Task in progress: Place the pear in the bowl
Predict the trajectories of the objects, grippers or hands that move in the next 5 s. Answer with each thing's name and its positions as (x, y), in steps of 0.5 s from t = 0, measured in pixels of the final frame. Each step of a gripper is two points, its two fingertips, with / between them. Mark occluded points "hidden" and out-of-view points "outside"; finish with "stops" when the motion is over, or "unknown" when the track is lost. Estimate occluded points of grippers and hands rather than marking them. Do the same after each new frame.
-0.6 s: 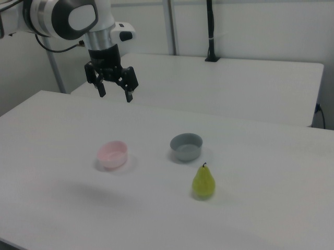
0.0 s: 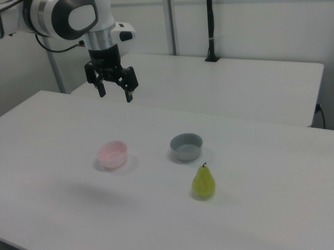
green pear: (204, 183) (204, 183) (204, 183) (204, 183) (204, 183) (204, 183) (204, 182) (204, 182) (199, 175) (181, 161) (147, 138)
gripper: (129, 101)/(105, 96) (129, 101)/(105, 96) (148, 103)/(119, 105) (181, 123)/(152, 124) (204, 156)/(177, 155) (215, 172)/(188, 171) (217, 179)/(191, 178) (214, 180)/(196, 179) (213, 180)/(195, 178) (195, 158)/(176, 157) (144, 120)/(126, 119)

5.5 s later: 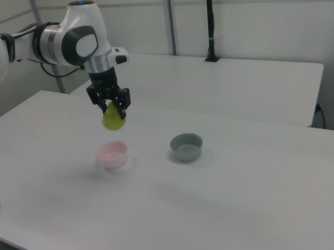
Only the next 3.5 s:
green pear: (113, 117) (109, 135) (110, 140) (111, 144) (113, 149) stops
gripper: (124, 117)/(108, 115) (118, 135)/(104, 132) (119, 145)/(105, 142) (121, 147)/(107, 145) (123, 144)/(104, 140) (123, 123)/(104, 120) (122, 109)/(103, 105) (131, 106)/(107, 100)

